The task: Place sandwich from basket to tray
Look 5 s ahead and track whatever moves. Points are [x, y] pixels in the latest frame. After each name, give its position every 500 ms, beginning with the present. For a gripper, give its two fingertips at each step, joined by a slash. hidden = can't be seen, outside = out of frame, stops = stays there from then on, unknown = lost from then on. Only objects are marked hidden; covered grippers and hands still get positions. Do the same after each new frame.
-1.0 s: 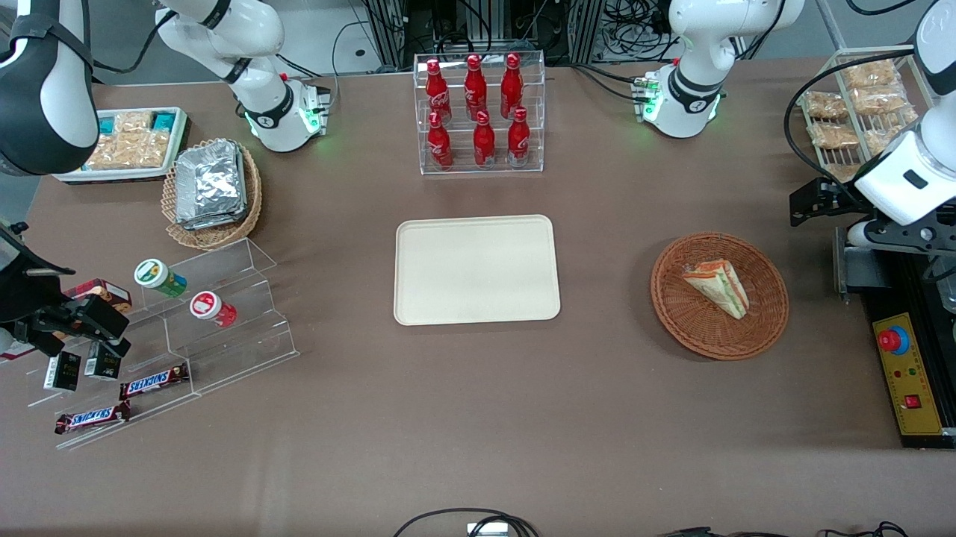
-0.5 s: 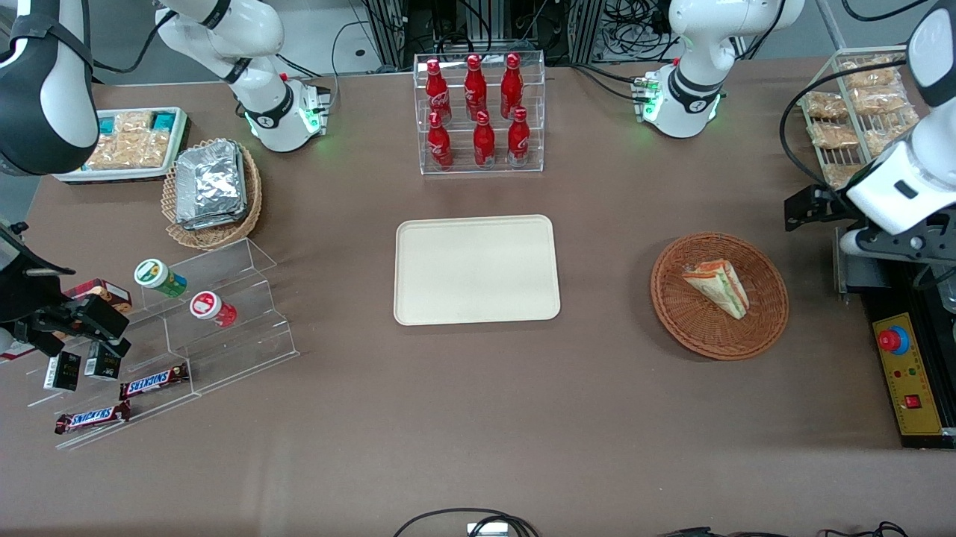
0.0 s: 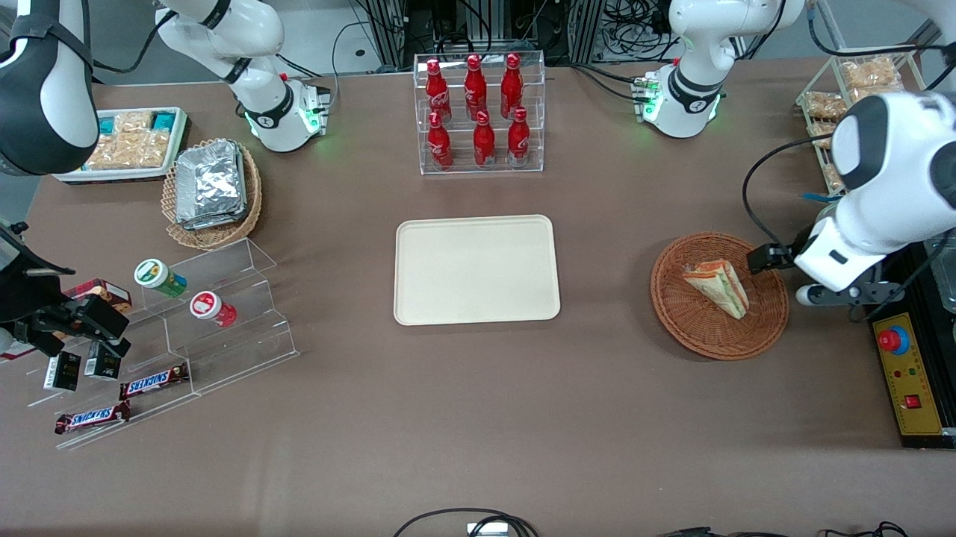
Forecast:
wrapped triangular sandwich: [719, 286] [719, 286] [719, 286] [719, 286] [719, 286] [727, 288] [739, 289] [671, 287] [603, 283] [554, 273] [522, 263]
gripper: [754, 270]/[805, 268] [729, 286]/[771, 274] [720, 292]/[754, 272] [708, 295]/[738, 273] [702, 291]/[727, 272] [709, 288]/[720, 279] [729, 282]/[737, 277] [669, 277]/[678, 274] [592, 262]/[602, 262] [540, 256]/[549, 256] [515, 248]/[522, 249]

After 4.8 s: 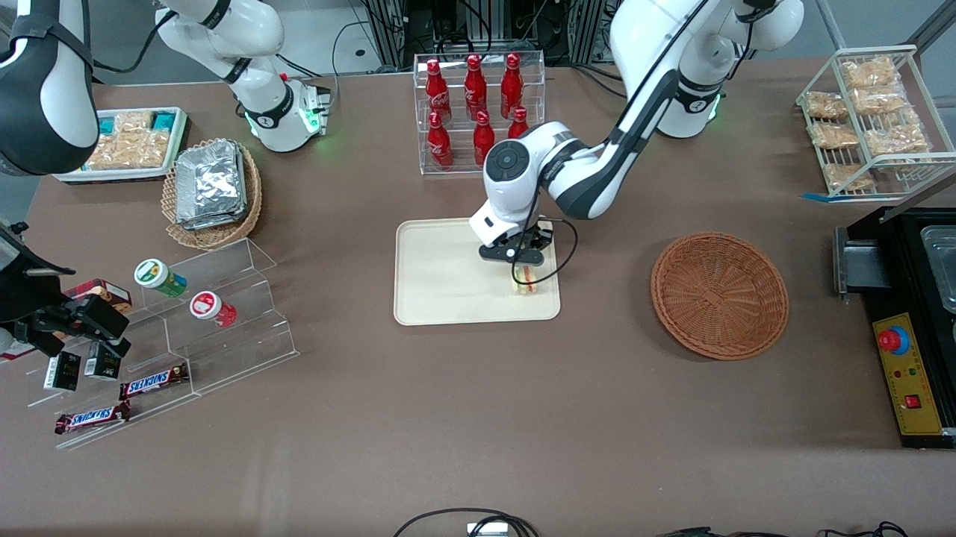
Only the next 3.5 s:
gripper: [519, 250]/[527, 251] [513, 248]/[521, 249] [502, 244]/[528, 247] [493, 258]/[533, 258] [537, 294]/[579, 282] [608, 305]/[652, 286] [712, 291]/[765, 276] [785, 249]/[844, 243]

